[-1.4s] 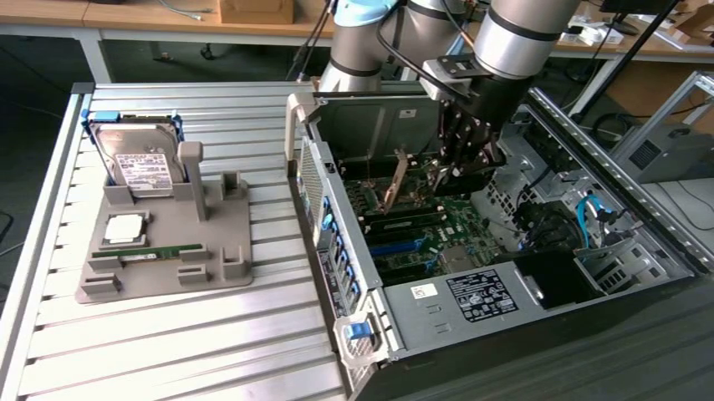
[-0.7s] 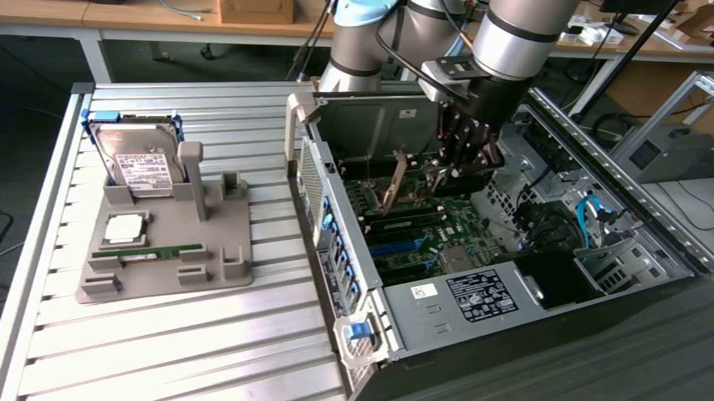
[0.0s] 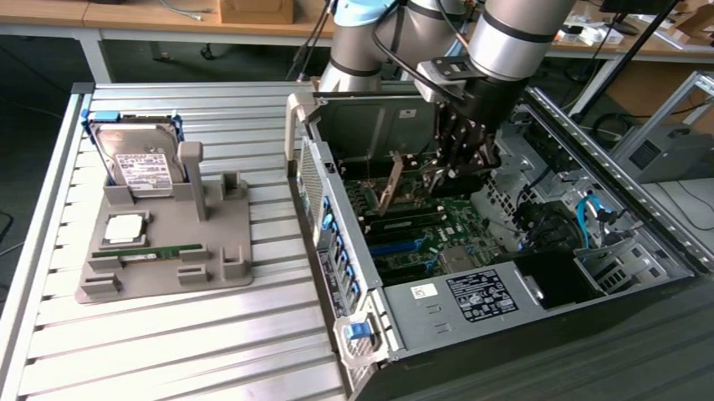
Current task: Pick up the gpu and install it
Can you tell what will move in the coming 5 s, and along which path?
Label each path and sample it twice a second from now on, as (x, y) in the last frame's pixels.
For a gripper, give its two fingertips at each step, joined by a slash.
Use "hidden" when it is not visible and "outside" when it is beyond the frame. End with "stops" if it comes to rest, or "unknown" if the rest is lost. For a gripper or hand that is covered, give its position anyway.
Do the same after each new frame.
graphics card with metal bracket: (438, 186) (437, 187) (435, 187) (431, 188) (427, 188) (424, 190) (422, 190) (421, 192) (419, 194) (416, 196) (413, 199)
gripper: (438, 174)/(443, 182) (437, 174)/(442, 183) (435, 174)/(440, 183) (433, 175)/(438, 184) (429, 176)/(434, 185) (425, 177)/(430, 186) (424, 178)/(429, 187) (424, 179)/(428, 188) (422, 182)/(427, 191) (420, 185)/(425, 194) (416, 189)/(420, 198)

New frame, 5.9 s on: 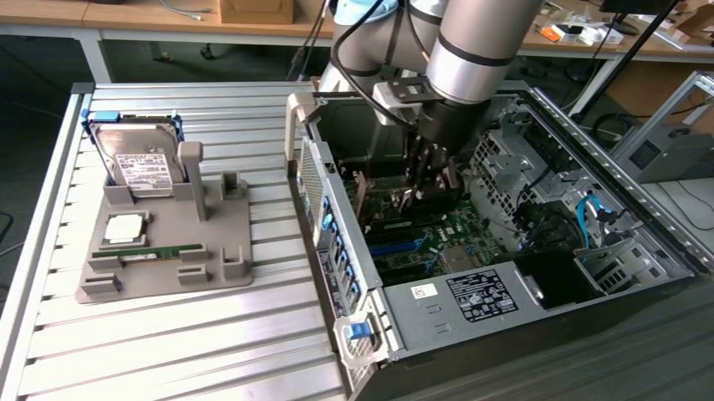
graphics card with metal bracket: (408, 203) (405, 206) (404, 208) (403, 210) (403, 212) (402, 213) (401, 214) (400, 216) stops
gripper: (408, 193)/(412, 203) (405, 197)/(409, 206) (404, 201)/(408, 210) (403, 203)/(408, 213) (403, 205)/(407, 214) (402, 206)/(406, 215) (401, 207)/(405, 216) (399, 208)/(403, 217) (399, 210)/(403, 220) stops

